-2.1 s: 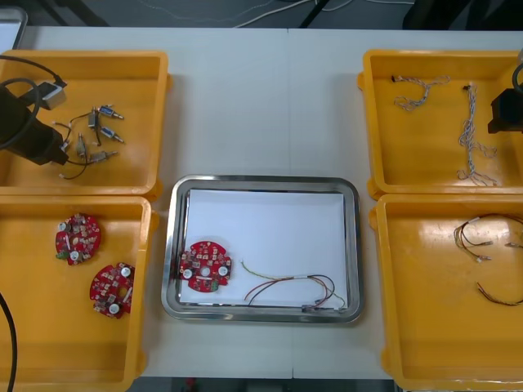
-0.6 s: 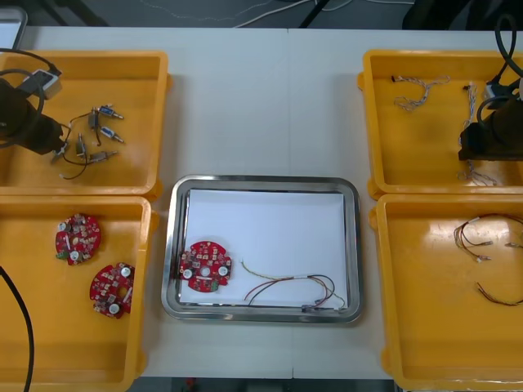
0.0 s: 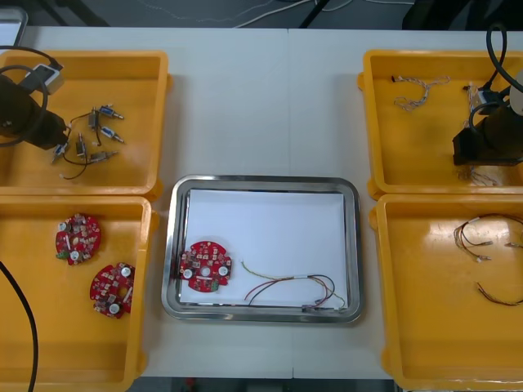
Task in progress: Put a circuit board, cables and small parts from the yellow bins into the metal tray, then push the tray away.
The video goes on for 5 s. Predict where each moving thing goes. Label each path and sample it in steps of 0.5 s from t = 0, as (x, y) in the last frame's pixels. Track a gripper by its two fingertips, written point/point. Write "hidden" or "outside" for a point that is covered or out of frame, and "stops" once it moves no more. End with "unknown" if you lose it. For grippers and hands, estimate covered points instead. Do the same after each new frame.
small metal solenoid with black lead: (60, 149) (59, 151) (58, 152) (58, 152) (58, 152) (59, 156) (59, 159) (57, 158) (55, 154) (52, 147) (60, 137)
grey and white twisted cable: (476, 158) (472, 149) (468, 140) (468, 131) (468, 121) (464, 117) (457, 115) stops
robot's left gripper: (64, 140)/(42, 131) (66, 141)/(44, 132) (65, 146)/(43, 136) (66, 147)/(44, 137) (66, 146)/(44, 135) (66, 156)/(45, 146) (68, 157)/(47, 147) (64, 155)/(58, 152) (64, 152)/(58, 149) (63, 144)/(57, 141) (65, 134)/(59, 131)
robot's right gripper: (457, 162)/(475, 163) (463, 158)/(464, 158) (468, 143)/(469, 143) (475, 131)/(476, 131) (475, 126)/(476, 126) (473, 124)/(474, 124) (464, 125)/(464, 124) stops

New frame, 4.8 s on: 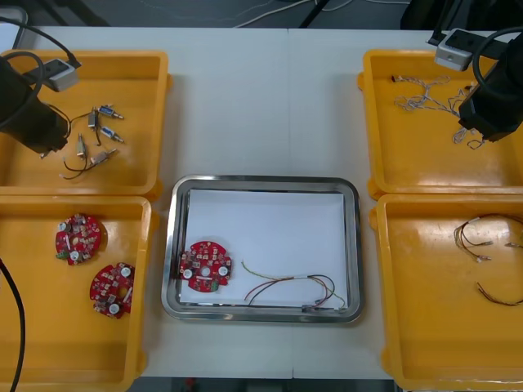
small metal solenoid with black lead: (51, 143) (75, 127) (112, 142) (145, 169) hidden hidden hidden hidden hidden hidden hidden
robot's left gripper: (62, 144)/(57, 140) (80, 113)/(73, 110) (124, 138)/(117, 137) (152, 163)/(145, 162) (173, 184)/(165, 184) (185, 210)/(177, 209) (187, 212)/(179, 211) (197, 210)/(189, 210) (206, 200)/(199, 200) (202, 206)/(195, 206) (204, 213)/(197, 213)

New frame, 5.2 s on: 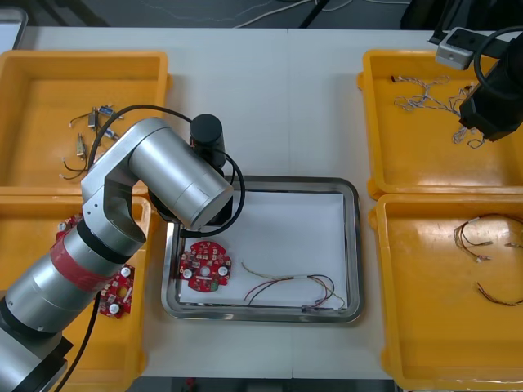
grey and white twisted cable: (456, 115) (456, 115) (456, 115) (456, 115) (456, 115) (456, 115) (448, 128) (395, 152) (347, 182) (302, 216) (298, 226)
robot's left gripper: (206, 214)/(199, 213) (215, 214)/(190, 213) (214, 220)/(187, 218) (219, 186)/(191, 187) (170, 152)/(141, 154) (120, 133)/(90, 130) (73, 132)/(42, 134) (53, 136)/(21, 141) (50, 136)/(19, 141) (59, 137)/(30, 143) (74, 135)/(47, 141)
robot's right gripper: (465, 124)/(465, 123) (465, 124)/(465, 123) (465, 124)/(465, 123) (465, 124)/(465, 123) (465, 124)/(465, 123) (465, 124)/(465, 123) (456, 137)/(456, 137) (410, 158)/(411, 157) (350, 186)/(350, 186) (309, 217)/(309, 217) (303, 228)/(303, 228)

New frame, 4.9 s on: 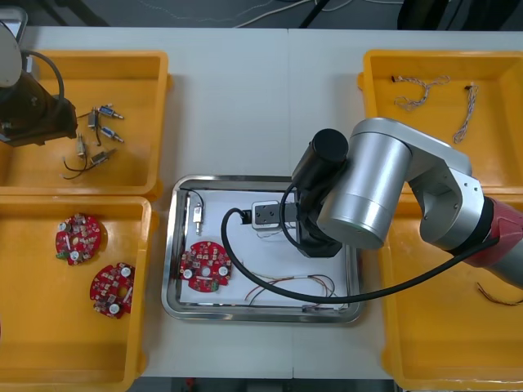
small metal solenoid with black lead: (81, 150) (81, 150) (81, 150) (78, 150) (73, 148) (67, 144) (68, 137) (96, 143) (124, 148) (151, 157) (170, 177)
grey and white twisted cable: (298, 226) hidden hidden (292, 215) stops
robot's left gripper: (72, 135)/(45, 141) (84, 140)/(57, 143) (91, 149)/(66, 152) (81, 152)/(75, 153) (80, 154)/(73, 155) (74, 149)/(66, 150) (71, 133)/(62, 134) (82, 120)/(74, 120) (131, 133)/(123, 134) (160, 162)/(152, 162) (184, 187)/(176, 187)
robot's right gripper: (304, 228)/(304, 228) (298, 233)/(297, 219) (297, 241)/(294, 215) (299, 249)/(296, 222) (329, 222)/(330, 194) (364, 186)/(377, 162) (410, 165)/(433, 152) (449, 172)/(478, 168) (480, 198)/(512, 195) (499, 221)/outside (499, 225)/outside

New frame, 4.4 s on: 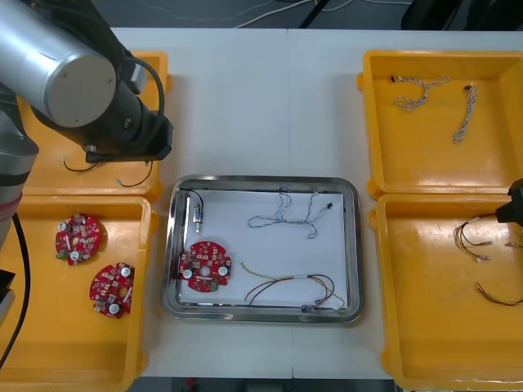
small metal solenoid with black lead: (147, 153) (166, 173) (185, 194) (204, 214) (210, 213) (214, 214) hidden hidden hidden hidden (214, 216)
robot's left gripper: (155, 155)/(147, 156) (179, 181)/(171, 181) (197, 206)/(189, 206) (212, 212)/(205, 211) (220, 208)/(213, 207) (221, 215)/(214, 215) (222, 217)/(215, 216) (221, 217)/(214, 217) (231, 216)/(205, 216) (229, 218)/(202, 218) (214, 198)/(185, 201)
robot's right gripper: (499, 218)/outside (499, 225)/outside (499, 225)/outside (499, 225)/outside (499, 226)/outside (499, 226)/outside (499, 226)/outside (499, 226)/outside (499, 226)/outside (499, 226)/outside (491, 228)/outside

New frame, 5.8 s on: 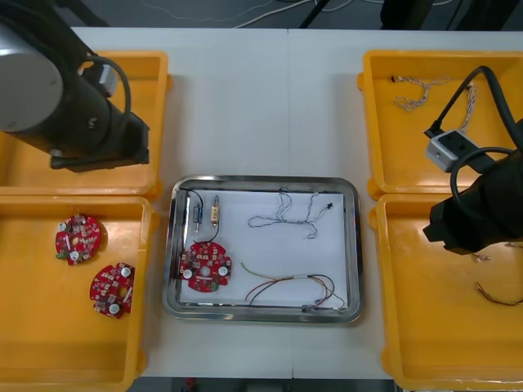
small metal solenoid with black lead: (197, 213) (197, 213) (197, 213) (197, 213) (197, 213) (197, 213) (197, 213) (197, 213) (196, 214) (193, 213) (188, 203)
small metal solenoid with black lead: (214, 216) (214, 216) (214, 216) (214, 216) (214, 216) (214, 216) (214, 216) (214, 216) (214, 216) (211, 215) (206, 204)
grey and white twisted cable: (292, 215) (292, 215) (292, 215) hidden (292, 215) (292, 215) (292, 215) (292, 215) (291, 215) (288, 212) (282, 198)
metal tray with white liner: (262, 249) (262, 249) (262, 249) (262, 249) (262, 249) (262, 249) (262, 249) (262, 249) (262, 249) (261, 246) (257, 232)
round red circuit board: (205, 266) (205, 266) (205, 266) (205, 266) (205, 266) (205, 266) (205, 266) (205, 266) (205, 267) (203, 266) (199, 254)
red, black and yellow wire harness: (294, 287) (294, 287) (294, 287) (294, 287) (294, 287) (294, 287) (294, 287) (294, 287) (294, 287) (293, 284) (289, 269)
robot's left gripper: (143, 160)/(113, 164) (74, 161)/(42, 165) (40, 187)/(7, 191) (30, 192)/outside stops
robot's right gripper: (427, 236)/(454, 222) (382, 254)/(401, 231) (314, 263)/(327, 236) (290, 272)/(295, 243) (270, 297)/(270, 267) (267, 308)/(268, 278) (266, 327)/(266, 297) (267, 334)/(267, 304) (267, 324)/(266, 314) (266, 321)/(265, 311) (266, 296)/(266, 287)

